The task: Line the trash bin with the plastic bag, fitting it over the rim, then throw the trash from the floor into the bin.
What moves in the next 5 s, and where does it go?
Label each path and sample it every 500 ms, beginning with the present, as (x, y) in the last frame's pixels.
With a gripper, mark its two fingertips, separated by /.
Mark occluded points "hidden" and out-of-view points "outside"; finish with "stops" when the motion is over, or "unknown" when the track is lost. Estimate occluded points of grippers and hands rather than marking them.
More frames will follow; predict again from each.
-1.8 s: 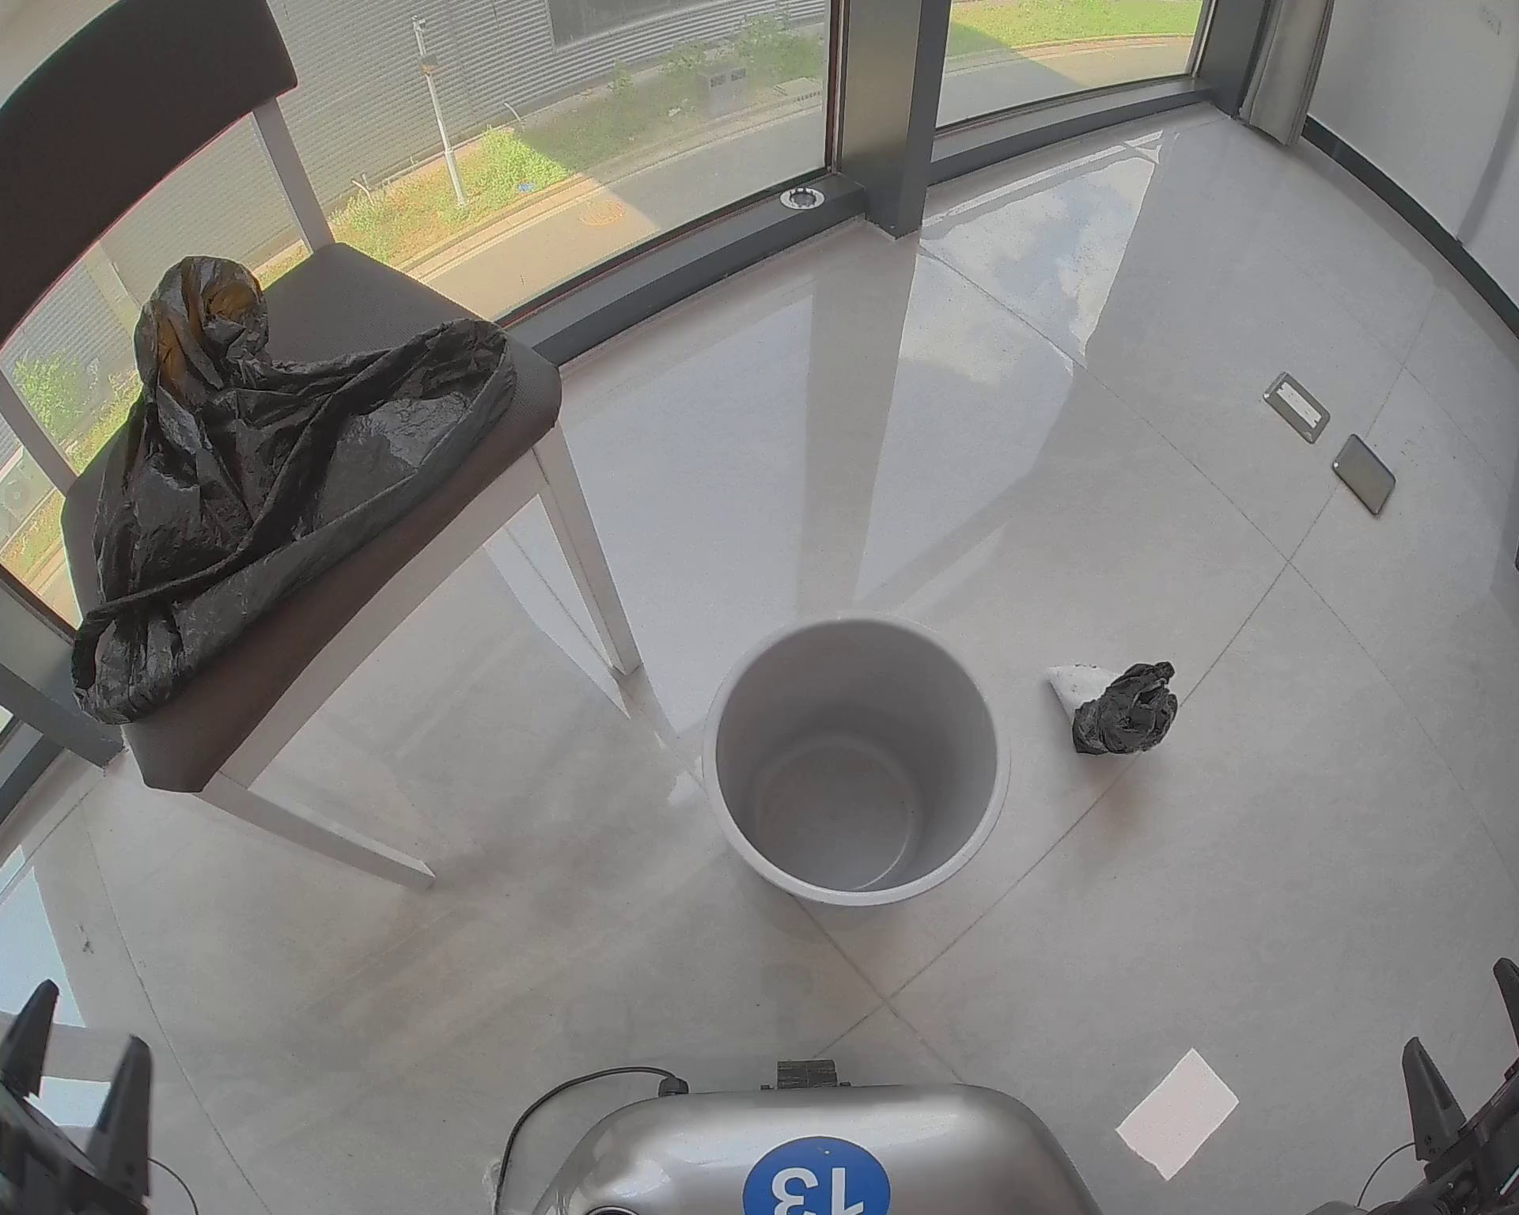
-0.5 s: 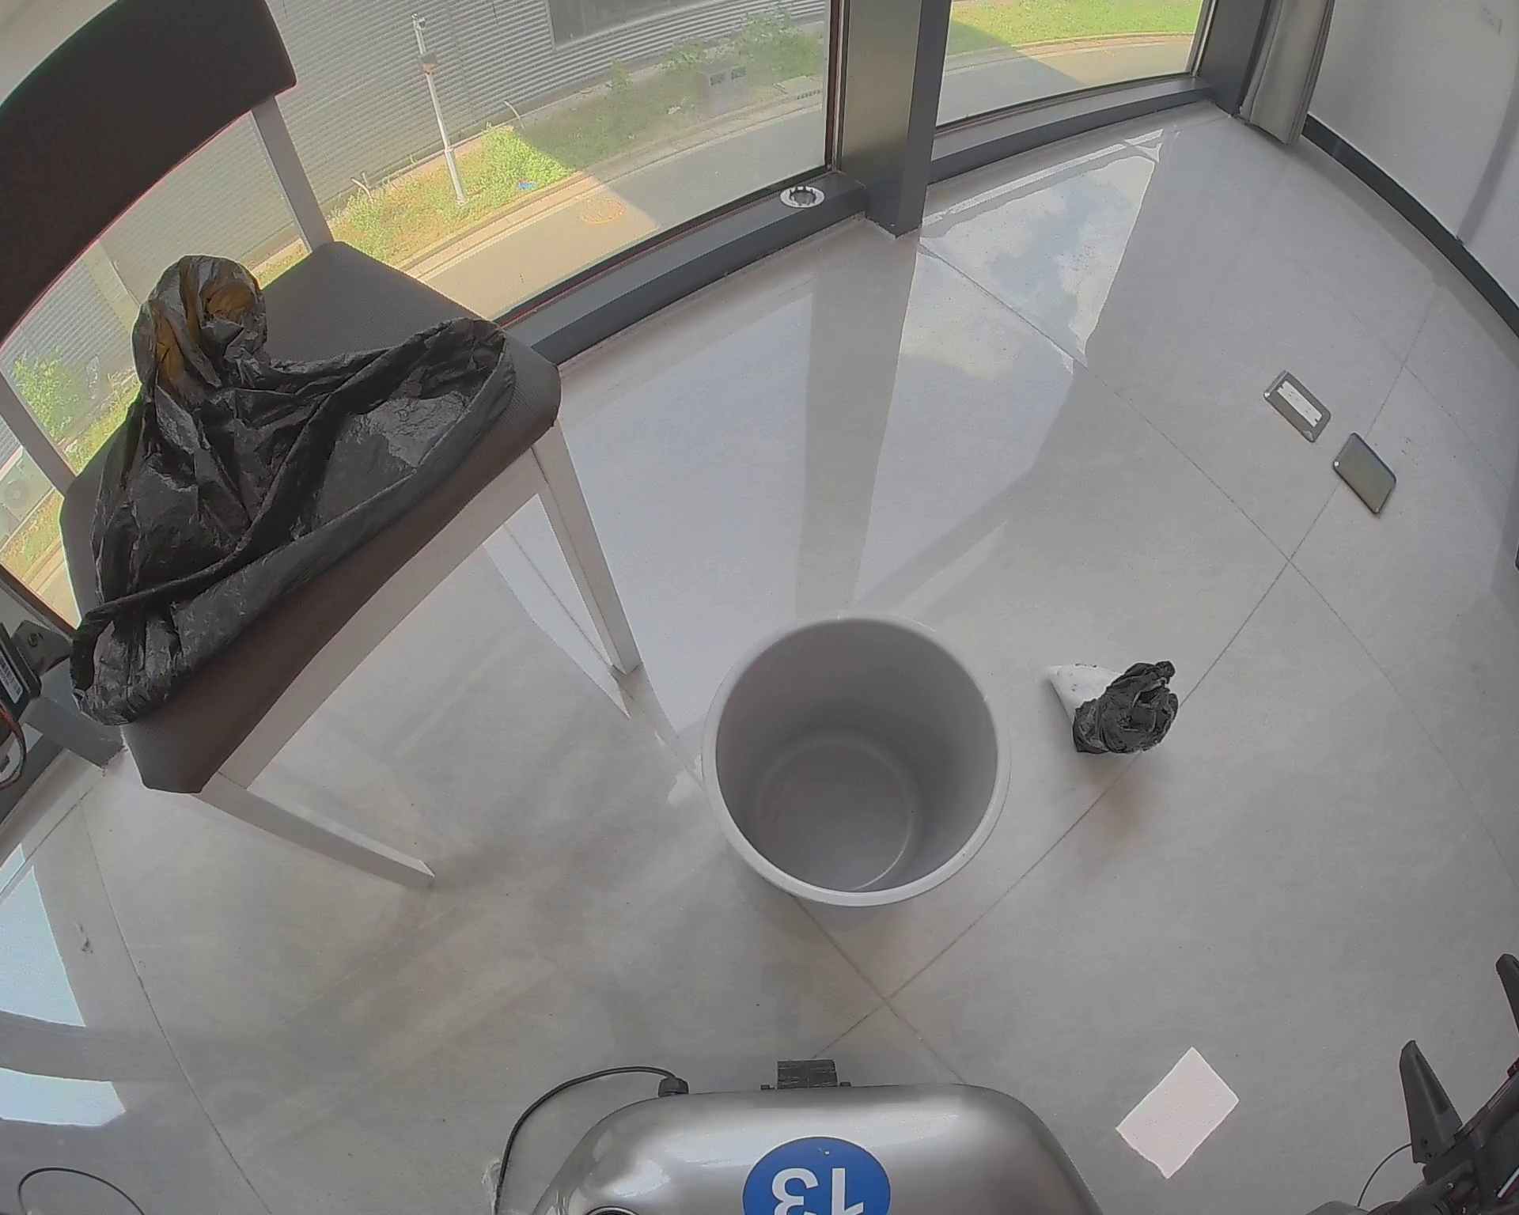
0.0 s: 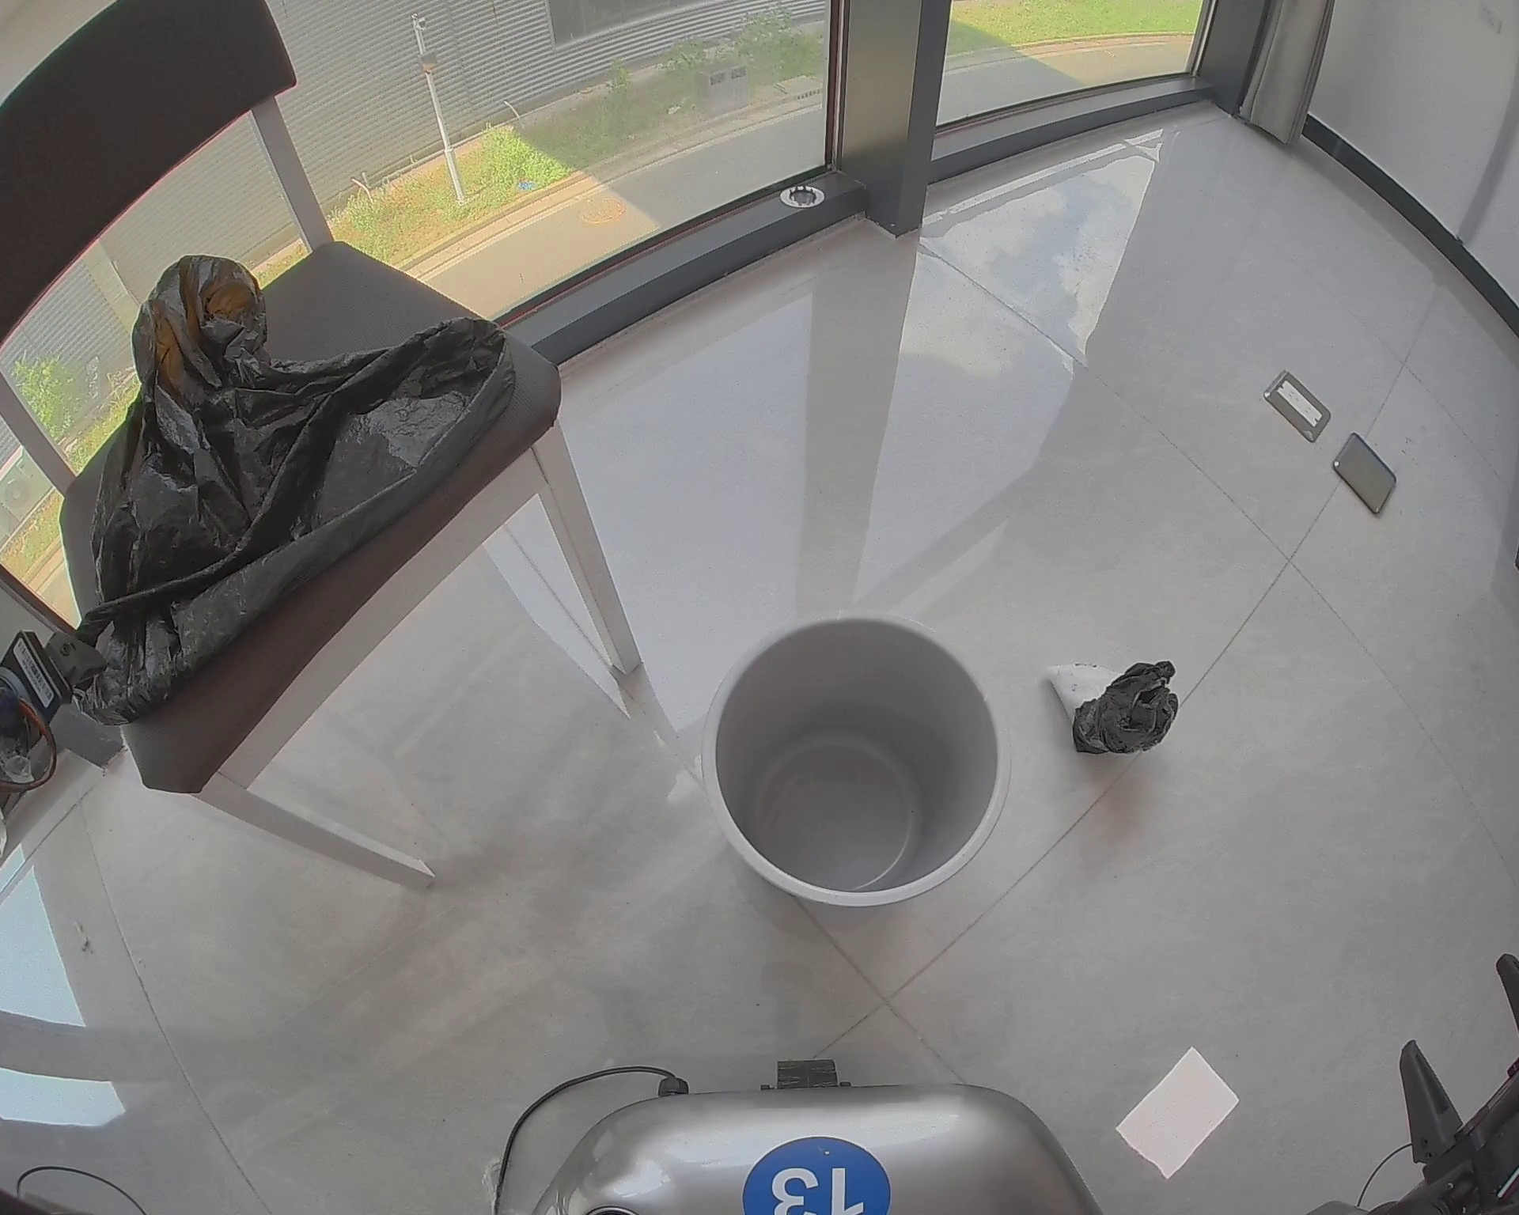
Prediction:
black plastic bin liner: (266, 463) (266, 463) (273, 463) (280, 454) (323, 428) (439, 395) (639, 438) (759, 454) (825, 451) (830, 458) (821, 466)
robot's left gripper: (40, 768)/(102, 672) (72, 742)/(132, 642) (110, 692)/(112, 688) (85, 647)/(88, 642) (138, 624)/(141, 620) (248, 299)/(251, 293) (605, 133)/(613, 125) (763, 125)/(773, 117) (853, 144)/(862, 136) (944, 301)/(953, 295) (842, 227)/(853, 222)
robot's right gripper: (1416, 1039)/(1503, 961) (1416, 1039)/(1503, 961) (1416, 1039)/(1503, 961) (1416, 1039)/(1502, 962) (1414, 1041)/(1501, 962) (1411, 1046)/(1499, 963) (1486, 974)/outside (1387, 894)/(1449, 855) (1254, 794)/(1334, 753) (1115, 786)/(1208, 722) (1060, 856)/(1155, 772)

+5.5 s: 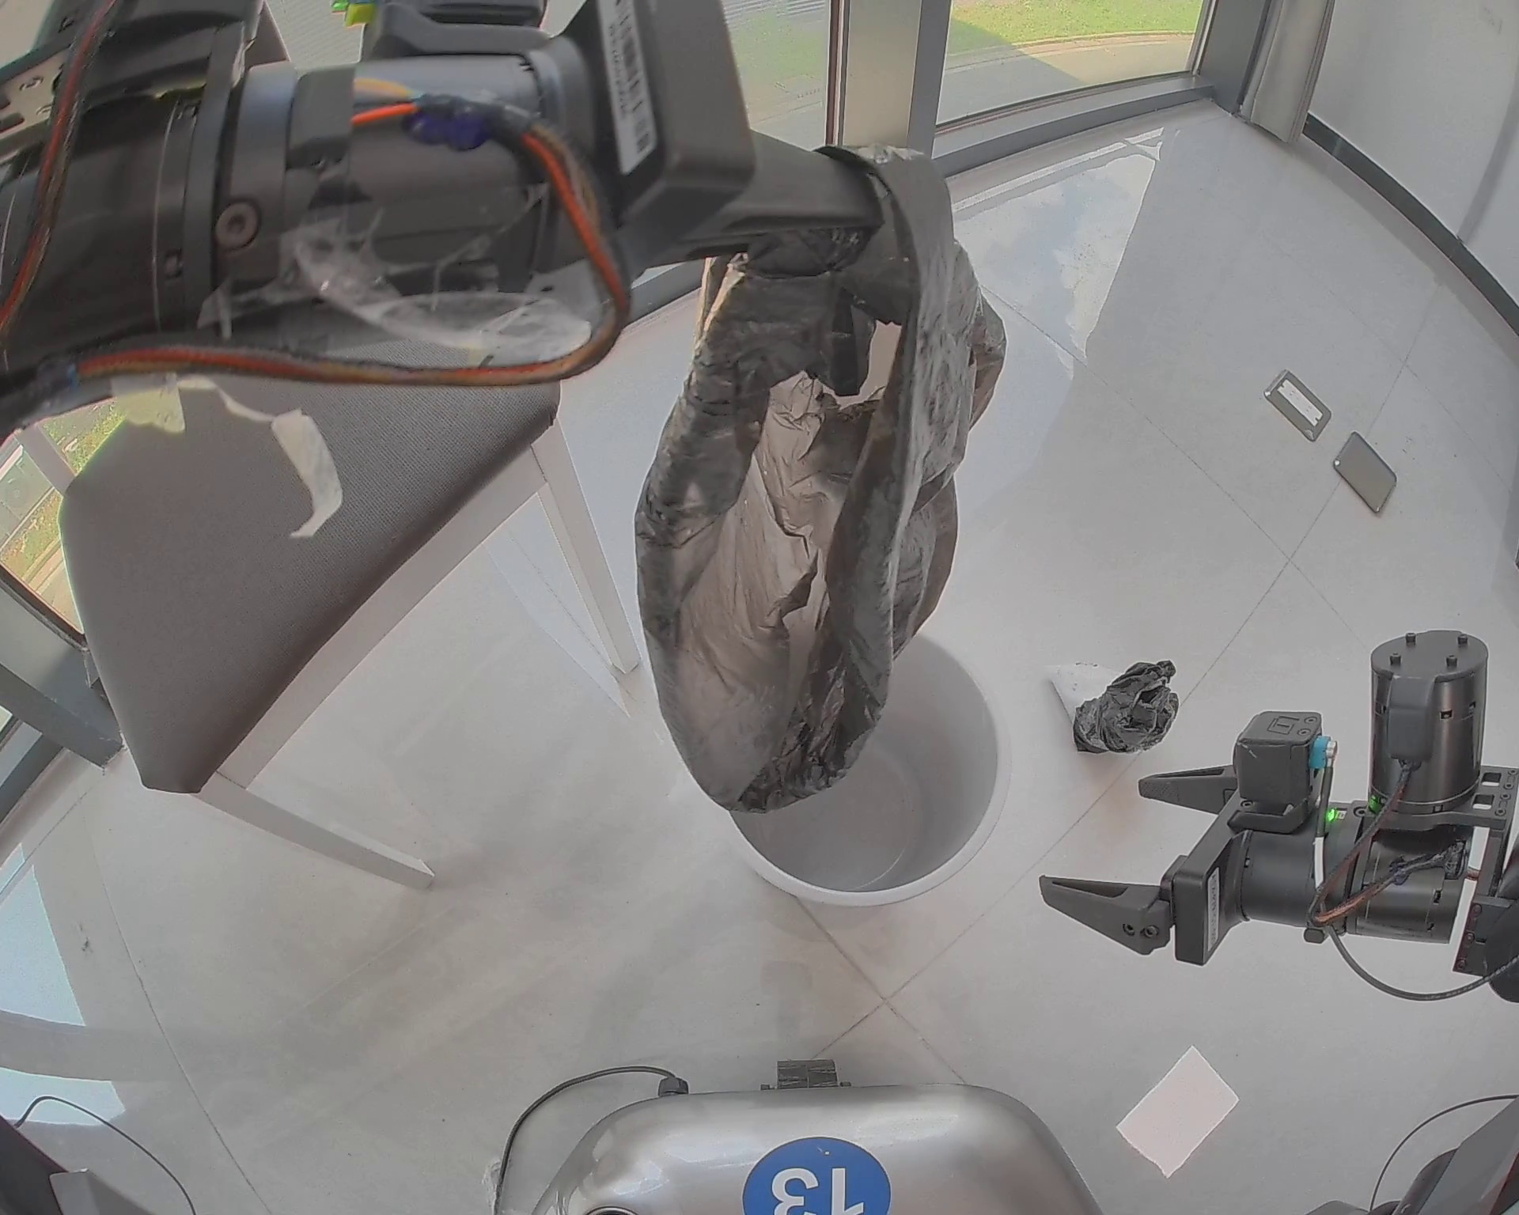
black plastic bin liner: (812, 475) (825, 415) (837, 368) (847, 349) (847, 319) (841, 317) (857, 322) (872, 337) (877, 508) (825, 762) (810, 792)
robot's left gripper: (875, 213)/(886, 208) (872, 65)/(883, 57) outside outside outside outside outside outside (847, 158)/(858, 150) (622, 622)/(632, 621) (626, 624)/(634, 623)
robot's right gripper: (1047, 881)/(1142, 790) (972, 833)/(1078, 741) (876, 744)/(1002, 677) (834, 743)/(970, 679) (815, 655)/(961, 623) (807, 616)/(956, 593) (786, 617)/(938, 596) (879, 632)/(886, 632) (1006, 778)/(1013, 776) (1074, 964)/(1079, 960) (1021, 930)/(1026, 926)

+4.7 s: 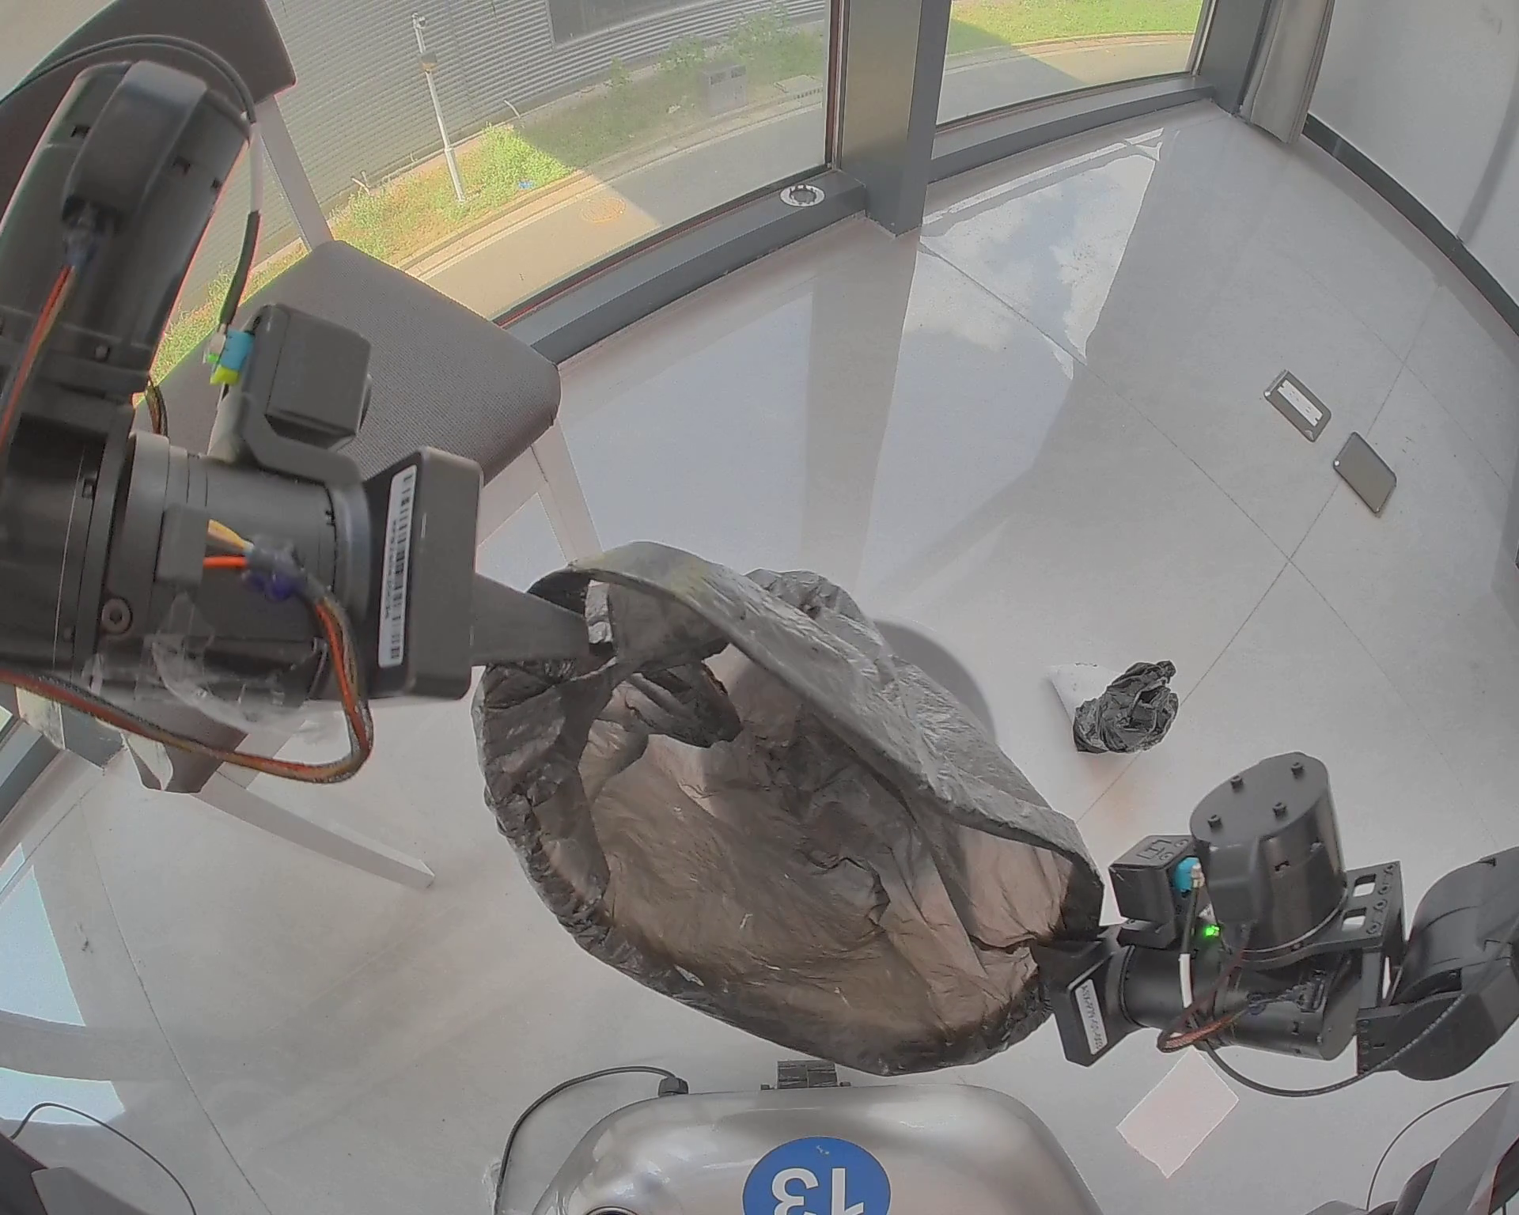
black plastic bin liner: (778, 812) (831, 778) (869, 783) (797, 819) (790, 821) (843, 724) (812, 693) (907, 778) (868, 756) (868, 759) (872, 782)
robot's left gripper: (578, 649)/(587, 648) (674, 606)/(683, 604) (691, 623)/(699, 622) (621, 664)/(628, 662) (617, 641)/(624, 639) (663, 565)/(669, 562) (665, 542)/(671, 539) (796, 669)/(802, 666) (683, 624)/(688, 622) (717, 640)/(723, 637) (710, 646)/(716, 642)
robot's right gripper: (1037, 945)/(1042, 942) (1040, 936)/(1045, 932) (1075, 907)/(1080, 904) (991, 952)/(996, 949) (980, 967)/(985, 964) (1033, 772)/(1038, 770) (973, 692)/(978, 690) (1083, 767)/(1088, 764) (1050, 744)/(1055, 742) (1060, 790)/(1065, 788) (1063, 833)/(1068, 831)

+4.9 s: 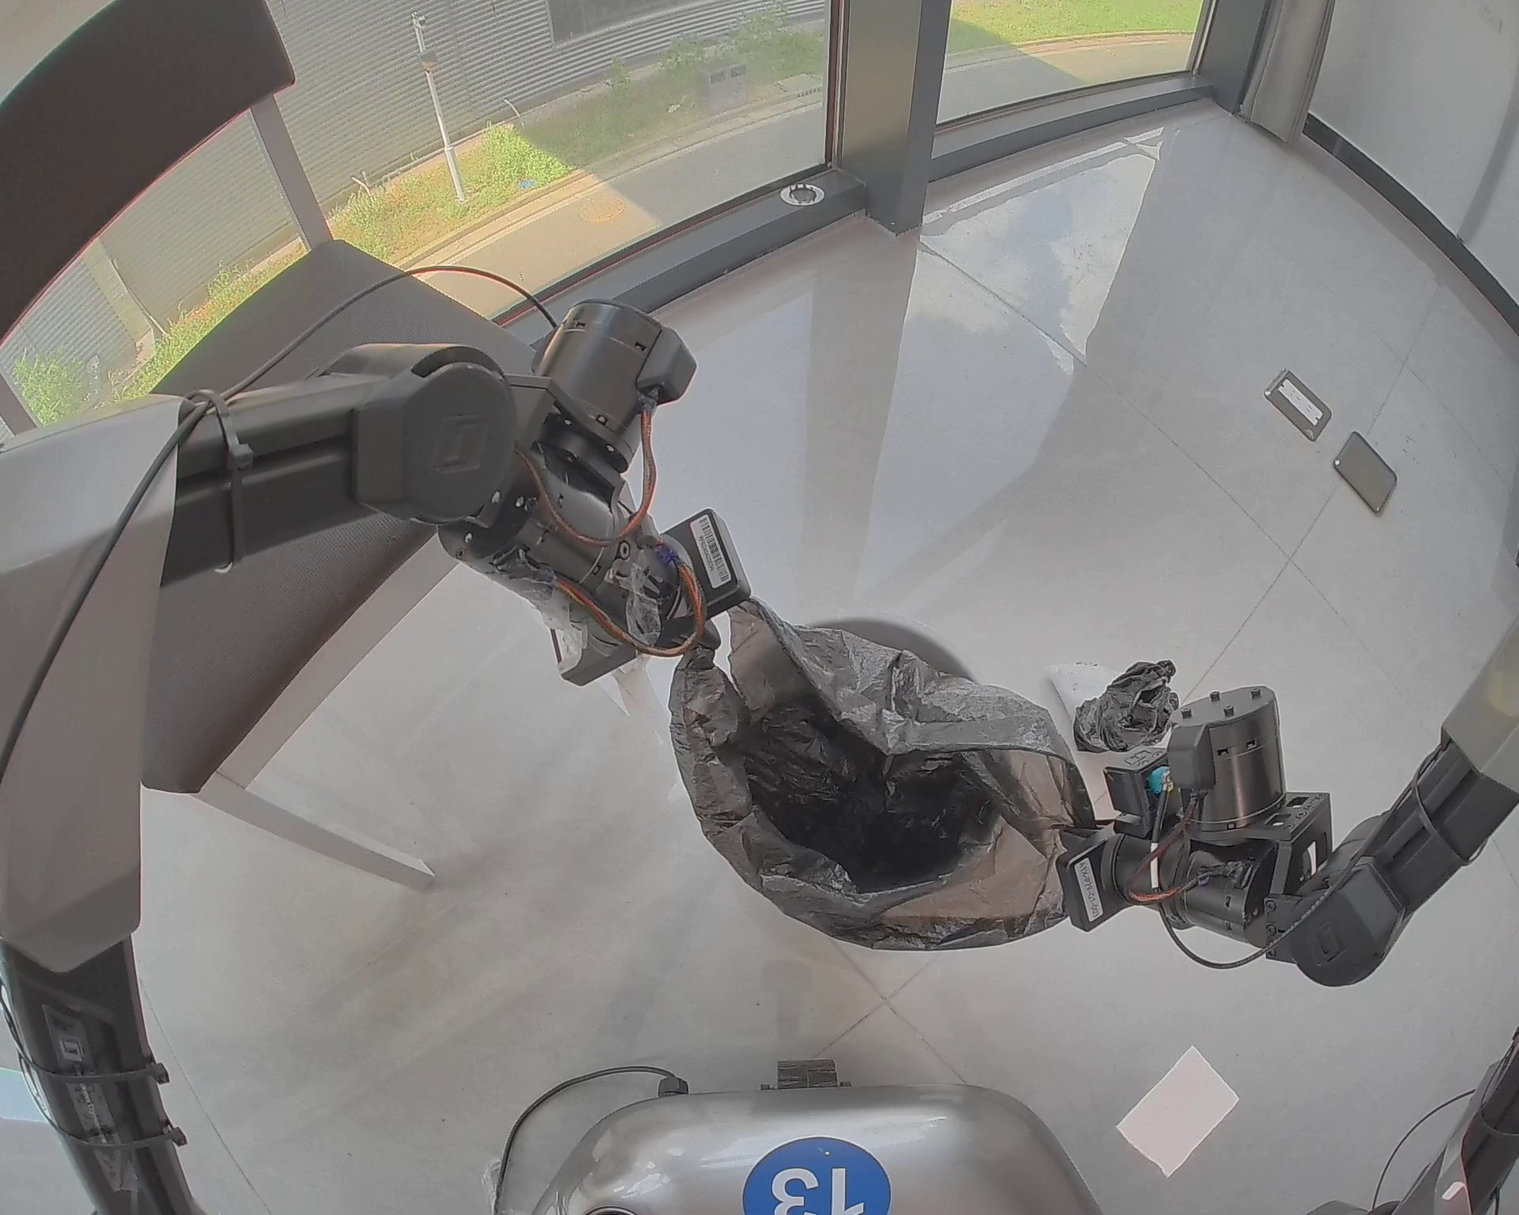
black plastic bin liner: (873, 785) (864, 770) (854, 754) (845, 738) (846, 746) (847, 754) (846, 762) (843, 768) stops
robot's left gripper: (712, 649)/(718, 645) (694, 655)/(700, 652) (632, 622)/(637, 619) (648, 621)/(654, 618) (708, 601)/(714, 598) (690, 635)/(696, 632) (635, 678)/(640, 676) (635, 682)/(644, 680) (578, 699)/(702, 663) (593, 643)/(728, 601) (593, 599)/(737, 556)
robot's right gripper: (1065, 833)/(1070, 830) (1046, 799)/(1051, 796) (1061, 759)/(1066, 757) (1016, 775)/(1105, 737) (992, 784)/(1099, 733) (989, 791)/(1097, 736) (990, 785)/(1098, 732) (992, 777)/(1102, 724) (1002, 765)/(1112, 711) (921, 764)/(1024, 676) (913, 787)/(1002, 680)

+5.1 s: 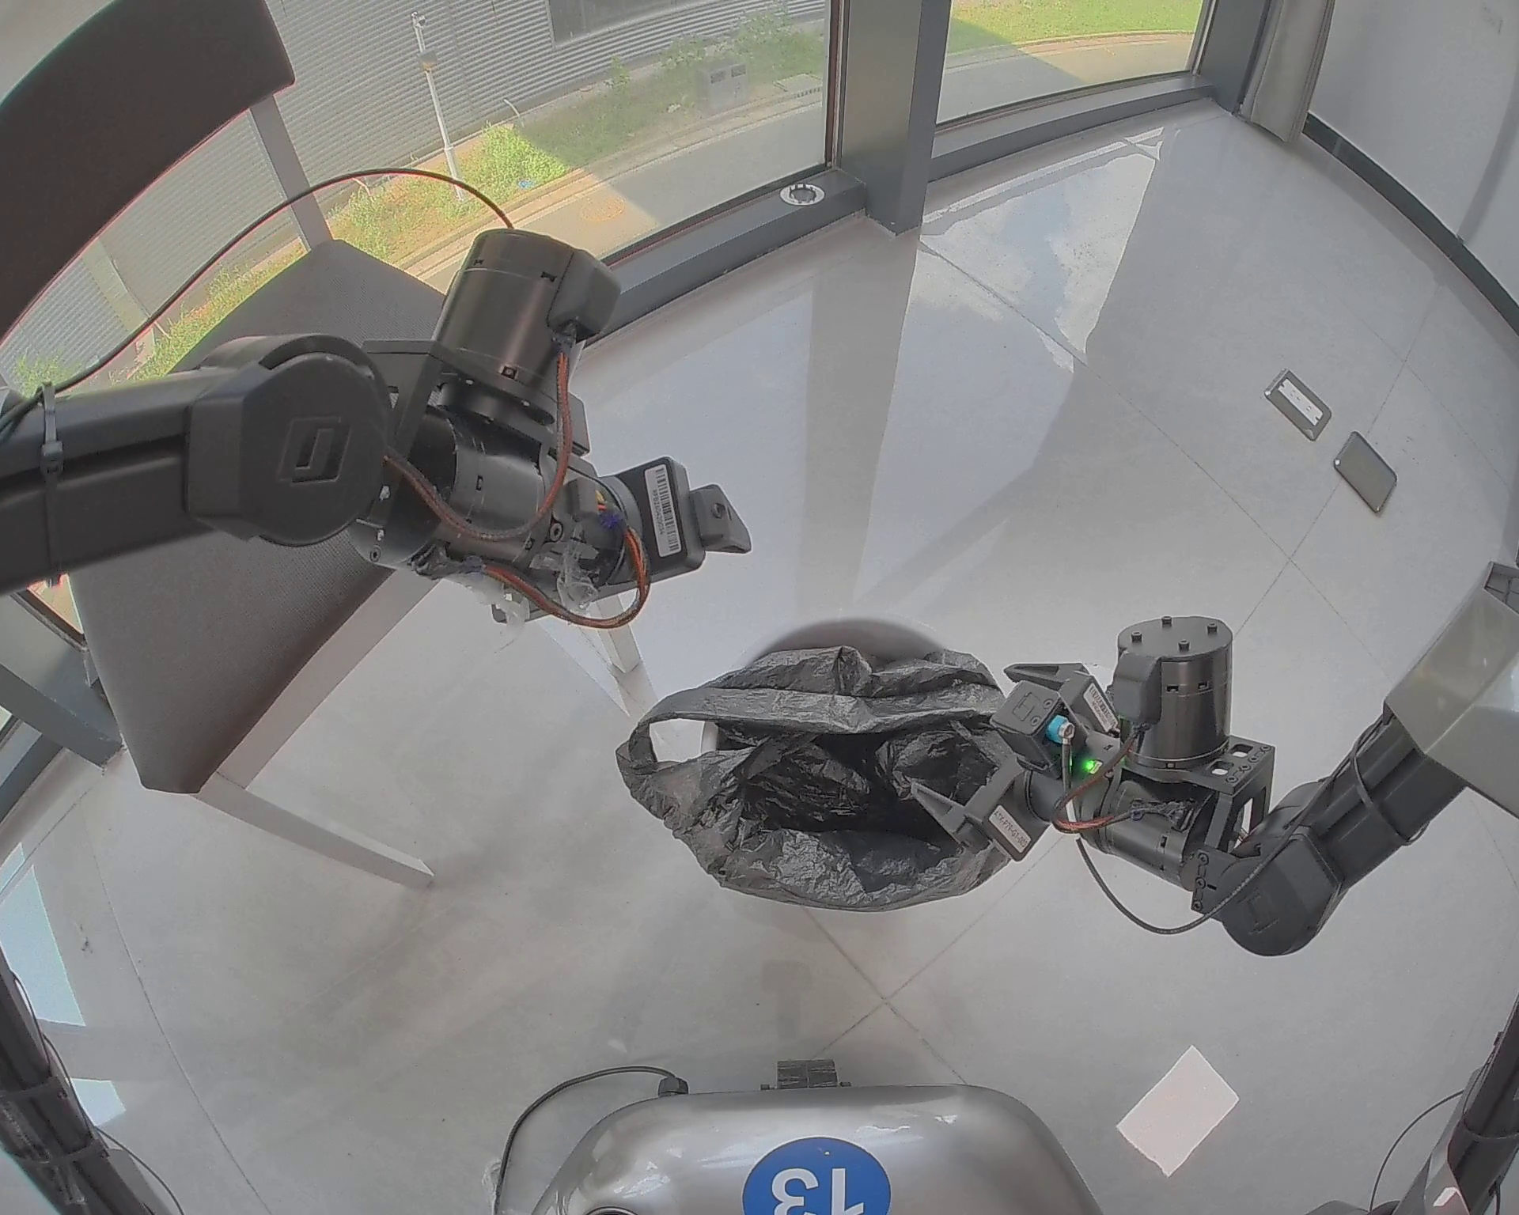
black plastic bin liner: (838, 776) (838, 776) (843, 812) (844, 817) (845, 821) (845, 823) (848, 810) (858, 780) (861, 776) (850, 804) (850, 804)
robot's left gripper: (598, 595)/(745, 553) (604, 557)/(758, 520) (608, 560)/(764, 521) (589, 558)/(746, 516) (583, 542)/(740, 497) (590, 533)/(747, 488) (589, 542)/(745, 497) (583, 554)/(739, 510) (578, 557)/(734, 513) (571, 566)/(728, 523) (551, 586)/(708, 554)
robot's right gripper: (918, 784)/(1007, 679) (937, 777)/(1026, 674) (942, 795)/(1033, 691) (912, 819)/(997, 711) (920, 784)/(1002, 683) (913, 754)/(993, 660) (954, 702)/(958, 698) (945, 586)/(949, 582) (939, 581)/(964, 559) (904, 616)/(1001, 533) (1002, 713)/(1096, 637)

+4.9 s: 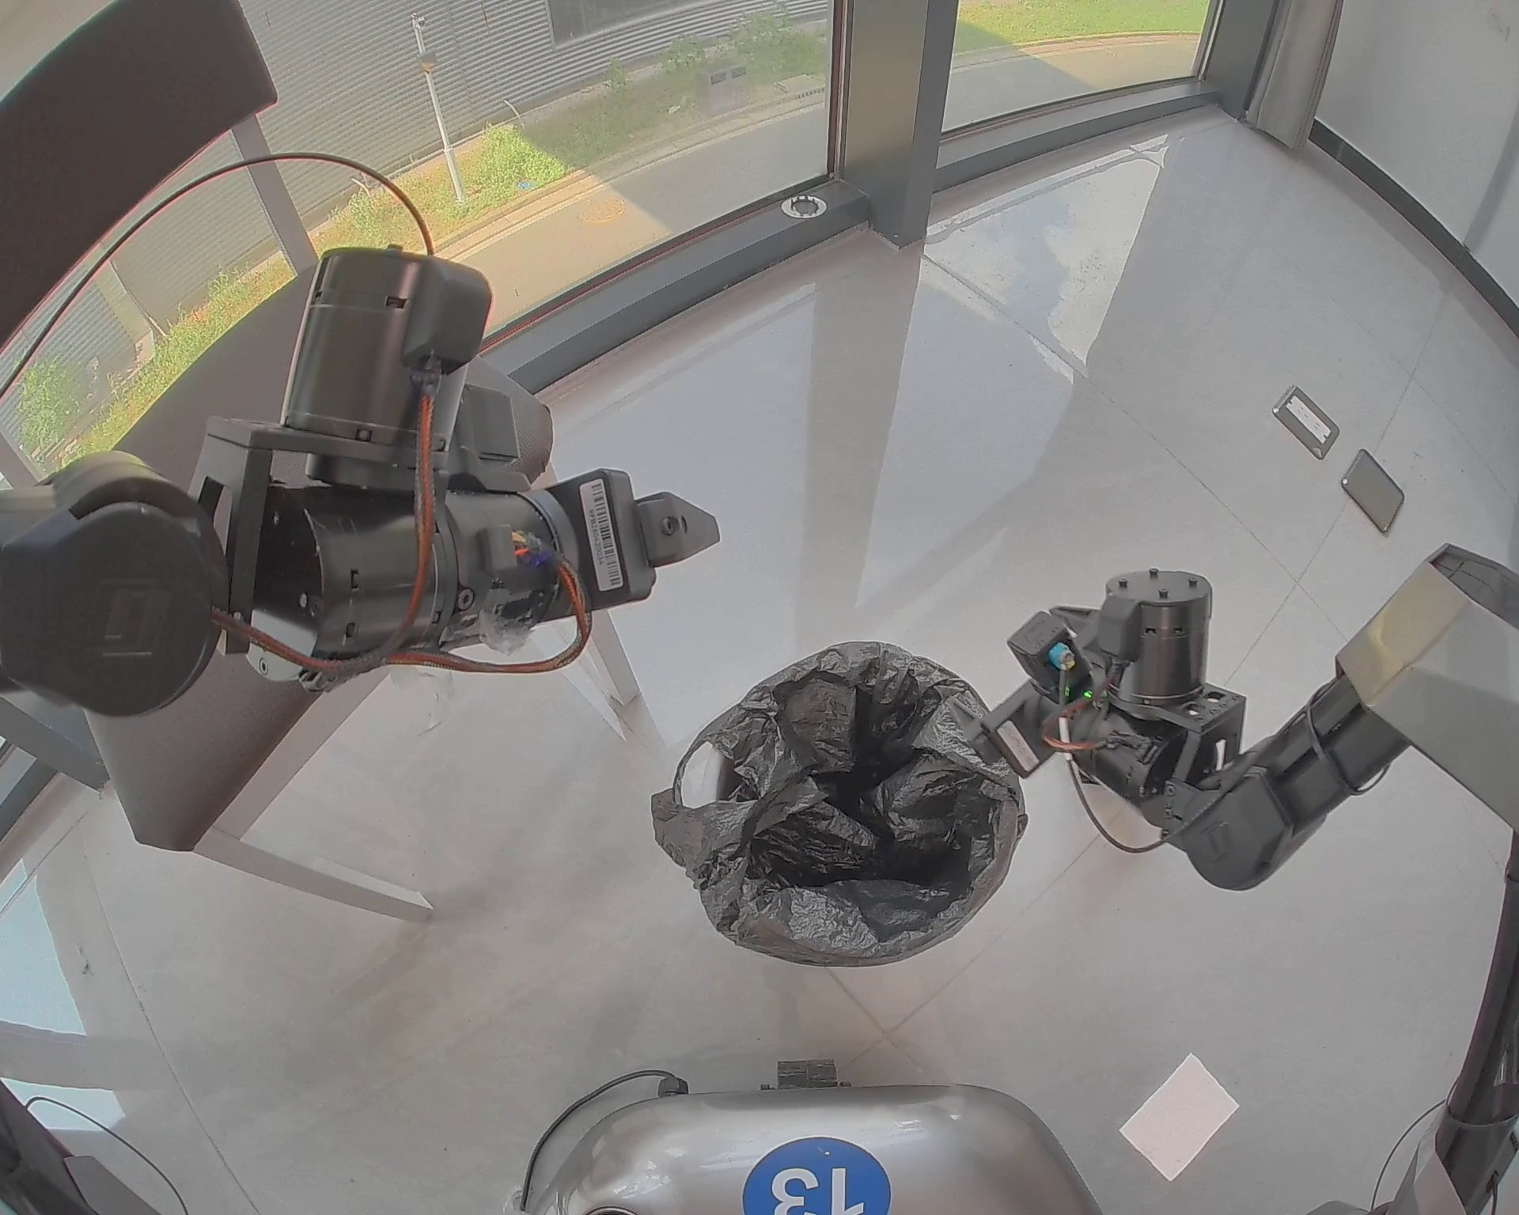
crumpled black and white trash: hidden (1120, 738) (1120, 738) (1120, 738) (1119, 737) (1113, 733) (1091, 717) (1069, 701) (1034, 697) (947, 740) (860, 784)
robot's left gripper: (556, 581)/(713, 543) (510, 589)/(664, 565) (498, 557)/(651, 532) (491, 557)/(642, 534) (491, 560)/(642, 537) (495, 565)/(644, 541) (498, 568)/(647, 550) (502, 579)/(653, 580) (391, 494)/(531, 472) (321, 457)/(449, 421) (288, 447)/(411, 406)
robot's right gripper: (960, 699)/(1056, 619) (1131, 720)/(1220, 659) (1112, 741)/(1197, 688) (1114, 728)/(1194, 683) (1105, 742)/(1181, 700) (1142, 734)/(1146, 731) (1199, 658)/(1203, 655) (1176, 552)/(1182, 548) (1074, 695)/(1080, 688) (951, 776)/(956, 769) (891, 783)/(895, 778)

